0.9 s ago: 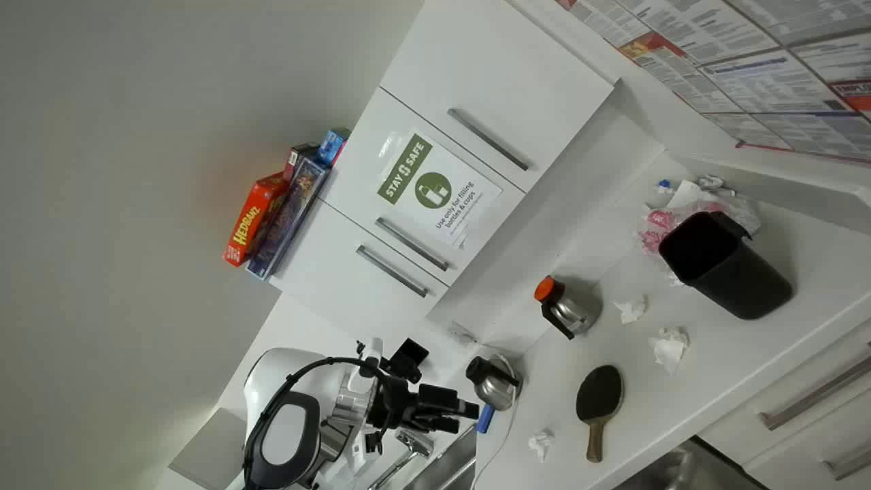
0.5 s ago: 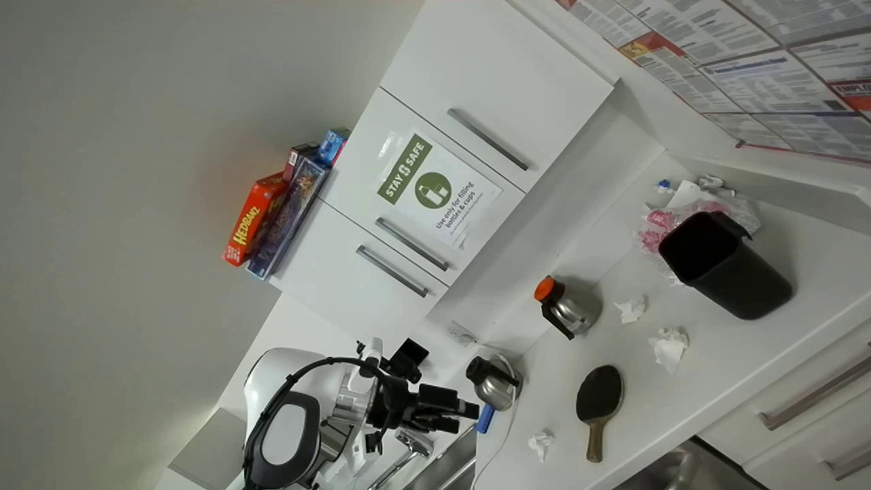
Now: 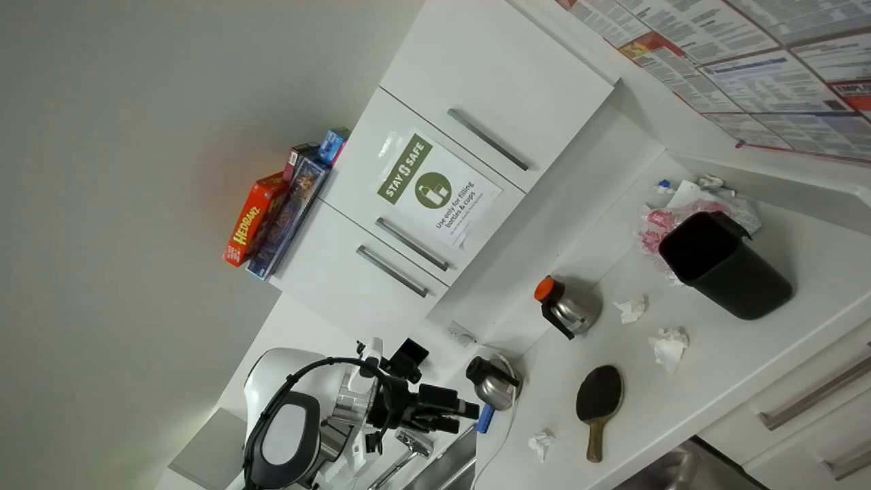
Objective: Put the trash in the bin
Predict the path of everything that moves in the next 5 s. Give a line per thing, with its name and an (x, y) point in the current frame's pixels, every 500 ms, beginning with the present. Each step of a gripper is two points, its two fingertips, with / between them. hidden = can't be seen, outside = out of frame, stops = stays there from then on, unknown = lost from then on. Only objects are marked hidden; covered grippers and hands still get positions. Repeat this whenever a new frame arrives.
gripper: (477, 409)/(459, 424) (505, 381)/(484, 398) (563, 368)/(538, 384) (566, 368)/(540, 384) (577, 350)/(552, 368) (611, 337)/(586, 357) (632, 327)/(607, 347) (653, 333)/(628, 353) (673, 340)/(647, 359) (674, 343)/(662, 351) (666, 345)/(665, 345)

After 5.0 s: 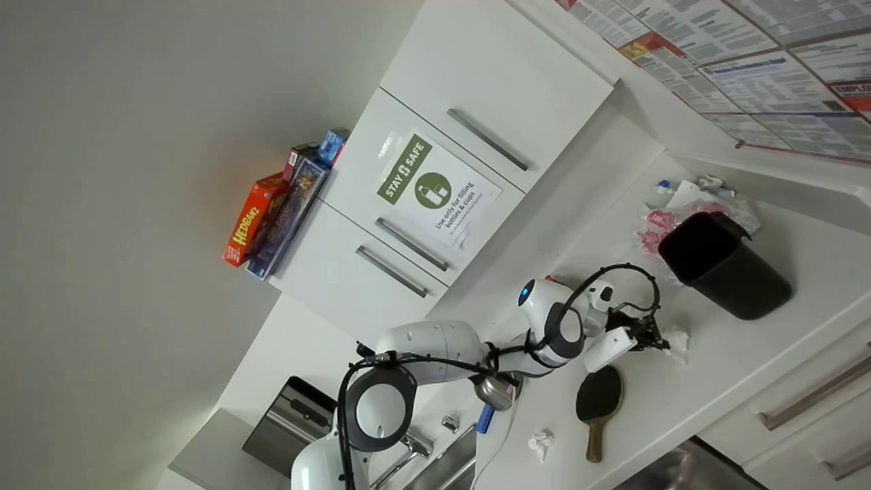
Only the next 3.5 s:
crumpled white tissue: (674, 344) (632, 308) (607, 248) (629, 248) (642, 248) hidden hidden hidden
gripper: (666, 345)/(665, 345) (624, 308)/(624, 308) (599, 256)/(598, 256) (616, 247)/(616, 247) (647, 253)/(647, 253) (674, 242)/(670, 245) (683, 233)/(660, 245) (684, 230)/(652, 247)

